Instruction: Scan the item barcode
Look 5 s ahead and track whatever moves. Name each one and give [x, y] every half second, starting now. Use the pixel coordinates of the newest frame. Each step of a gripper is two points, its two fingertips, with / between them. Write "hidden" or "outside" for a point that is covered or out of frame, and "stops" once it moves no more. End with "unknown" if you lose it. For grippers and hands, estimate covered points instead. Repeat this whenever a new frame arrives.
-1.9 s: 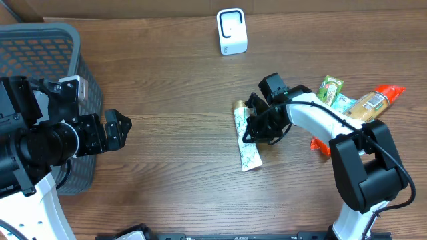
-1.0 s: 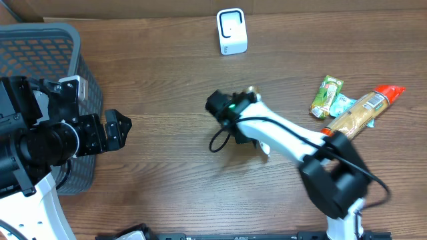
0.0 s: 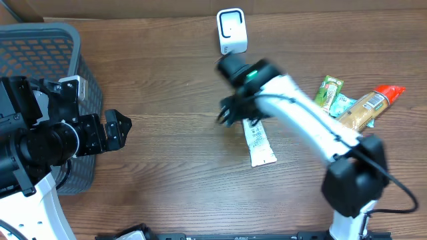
white tube with gold cap: [256, 133] [256, 133] [255, 130] [252, 127] [252, 101] [258, 96] [261, 74] [259, 44] [258, 15] [256, 19] [256, 28]
robot's right gripper: [231, 119]/[259, 114] [254, 129]/[276, 125] [253, 141]/[261, 139] [252, 145]/[253, 145] [254, 112]/[254, 112] [257, 112]/[257, 112] [255, 49]/[255, 49] [262, 10]/[262, 10] [266, 22]/[266, 22] [261, 27]/[261, 27] [262, 35]/[262, 35]

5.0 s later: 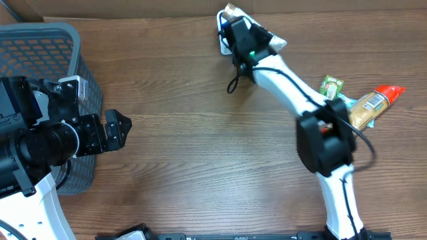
white tube with gold cap: [256, 28] [342, 52] [338, 104] stops
robot's right gripper: [262, 35]/[262, 35] [340, 61]/[340, 61] [333, 108]/[335, 109] [322, 100]/[341, 110] [328, 98]/[360, 106] [329, 107]/[362, 115] [329, 106]/[362, 114] [329, 110]/[362, 119] [332, 126]/[369, 129] [332, 126]/[369, 129] [346, 100]/[393, 91]

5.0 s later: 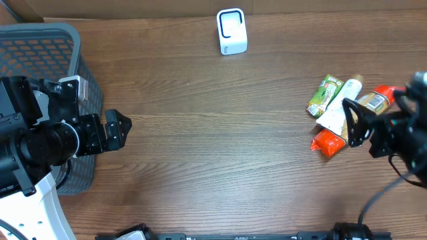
robot's left gripper: [88, 130]/[129, 123] [88, 130]/[129, 123] [88, 130]/[129, 123] [88, 130]/[129, 123] [88, 130]/[129, 123] [88, 130]/[129, 123] [79, 121]/[124, 118] [87, 150]/[140, 155] [103, 132]/[147, 139] [104, 137]/[140, 134] [104, 149]/[136, 139]
robot's right gripper: [346, 100]/[393, 91] [325, 124]/[372, 104] [307, 140]/[348, 121] [299, 143]/[334, 127] [296, 146]/[330, 132] stops

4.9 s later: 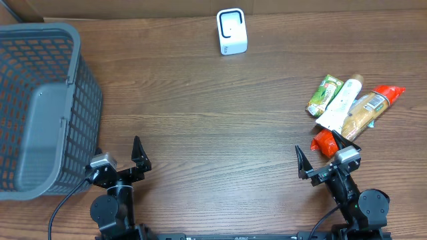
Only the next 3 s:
robot's left gripper: [103, 149]/[136, 139] [120, 144]/[152, 139] stops

